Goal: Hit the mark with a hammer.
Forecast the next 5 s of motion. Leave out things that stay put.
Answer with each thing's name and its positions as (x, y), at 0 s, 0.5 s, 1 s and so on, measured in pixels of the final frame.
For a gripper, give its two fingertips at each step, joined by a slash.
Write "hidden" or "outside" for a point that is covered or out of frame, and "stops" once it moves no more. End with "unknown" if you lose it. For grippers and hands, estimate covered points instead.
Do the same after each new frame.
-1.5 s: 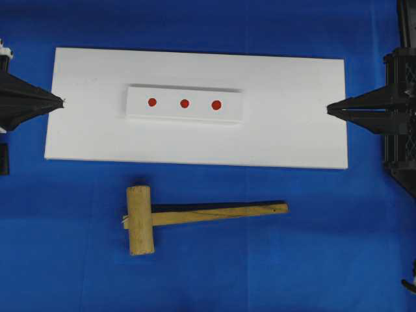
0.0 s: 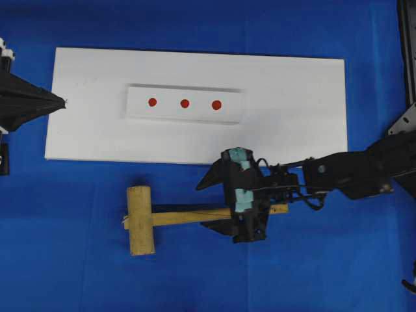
wooden mallet: (205, 218) (205, 217) (205, 217) (207, 213) (211, 200) (208, 164) (205, 128) (202, 101) (202, 107) stops
left gripper: (65, 101)/(65, 107) (65, 102)/(65, 107) (66, 102)/(66, 108) (66, 103)/(66, 108) (66, 103)/(66, 109) (67, 103)/(67, 109) (67, 103)/(67, 109) (67, 100)/(67, 106) (68, 87)/(67, 102) (71, 77)/(68, 114) (112, 77)/(112, 113)
right gripper: (196, 189)/(200, 224) (192, 196)/(196, 223) (189, 203)/(191, 222) (188, 204)/(190, 219) (190, 190)/(193, 206) (187, 153)/(191, 171) (183, 117)/(188, 135) (180, 90)/(186, 108) (180, 97)/(186, 114) stops

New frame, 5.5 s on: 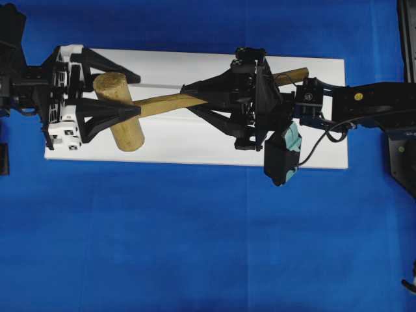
wooden mallet: (202, 101) (202, 102) (199, 103) (197, 102) (196, 105) (196, 107) (196, 106) (197, 106) (203, 106) (218, 103) (220, 87)
left gripper: (140, 79)/(141, 111) (141, 86)/(142, 109) (141, 87)/(142, 109) (140, 89)/(141, 115) (140, 94)/(139, 122) (140, 96)/(139, 125) (140, 95)/(139, 124) (138, 95)/(138, 125) (124, 89)/(122, 129) (83, 85)/(81, 126) (70, 88)/(68, 128)
right gripper: (181, 90)/(187, 107) (181, 91)/(187, 108) (183, 84)/(188, 112) (188, 83)/(193, 119) (191, 90)/(195, 126) (190, 94)/(192, 121) (188, 99)/(189, 113) (188, 100)/(189, 111) (196, 100)/(196, 110) (211, 98)/(210, 108) (213, 83)/(213, 93)

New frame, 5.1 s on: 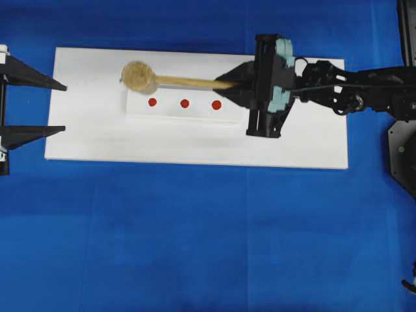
wooden mallet: (221, 84) (221, 84) (219, 88) (221, 95) (239, 86) (248, 97) (266, 98) (286, 91) (287, 100) (289, 98) (287, 92)
right gripper: (214, 79)/(213, 90) (214, 80)/(212, 90) (214, 84)/(211, 95) (220, 93)/(216, 104) (237, 84)/(233, 96) (247, 95)/(242, 107) (264, 97)/(258, 108) (283, 90)/(276, 102) (286, 98)/(279, 110) (288, 96)/(281, 108) (285, 91)/(278, 104)

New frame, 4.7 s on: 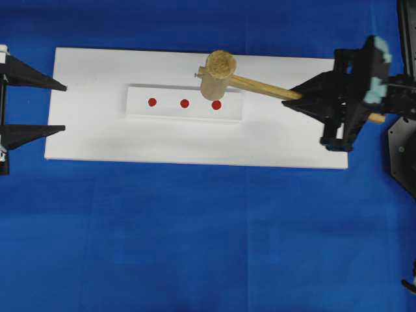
wooden mallet: (291, 92) (285, 93) (245, 98) (209, 102) (209, 102) (209, 103) (209, 104) (207, 109) (203, 116) (200, 114) (198, 114)
left gripper: (67, 88)/(66, 128) (67, 88)/(66, 128) (67, 88)/(66, 128) (70, 87)/(69, 127) (105, 79)/(109, 120) (134, 72)/(139, 112) (145, 75)/(149, 108) (145, 82)/(148, 109) (143, 86)/(147, 111) (141, 93)/(144, 105) (141, 98)/(143, 101)
right gripper: (289, 90)/(282, 103) (283, 92)/(276, 105) (243, 96)/(238, 108) (207, 99)/(203, 112) (207, 99)/(203, 112) (207, 100)/(203, 112) (207, 101)/(203, 114) (206, 98)/(203, 118) (203, 92)/(201, 125) (200, 91)/(199, 128) (195, 96)/(196, 128)

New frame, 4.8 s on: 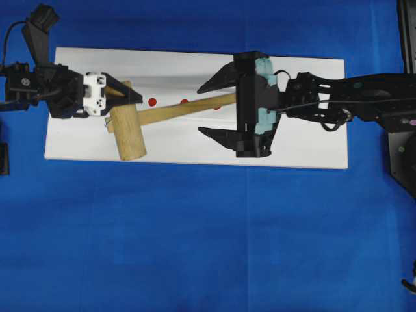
wooden mallet: (198, 112) (200, 117) (202, 122) (202, 121) (220, 118) (247, 114) (248, 127) (240, 159) (226, 205) (210, 209) (206, 216)
left gripper: (140, 97)/(142, 99) (143, 100)/(145, 103) (146, 103)/(148, 107) (146, 102)/(150, 104) (130, 102)/(133, 105) (101, 103)/(102, 108) (89, 100)/(94, 115) (86, 89)/(93, 118) (89, 75)/(94, 111) stops
right gripper: (198, 92)/(198, 129) (192, 102)/(193, 128) (186, 113)/(188, 127) (185, 113)/(187, 127) (202, 111)/(203, 125) (227, 108)/(227, 122) (229, 120)/(228, 135) (223, 152)/(222, 167) (209, 196)/(209, 211) (195, 201)/(194, 216) (192, 209)/(191, 224)

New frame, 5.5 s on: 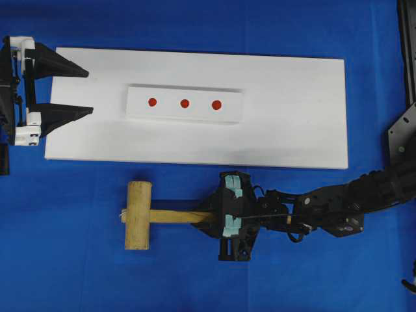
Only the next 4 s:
wooden mallet: (206, 216) (205, 221) (203, 225) stops
left gripper: (89, 74)/(93, 110) (89, 73)/(93, 109) (88, 72)/(93, 109) (88, 73)/(92, 109) (85, 72)/(89, 108) (75, 69)/(79, 106) (72, 68)/(77, 105) (67, 77)/(68, 118) (47, 80)/(48, 122)
right gripper: (192, 209)/(191, 224) (191, 214)/(190, 228) (190, 218)/(189, 232) (191, 211)/(190, 241) (191, 198)/(194, 237) (194, 142)/(194, 181) (214, 92)/(212, 130) (294, 64)/(291, 107) (335, 84)/(333, 125)

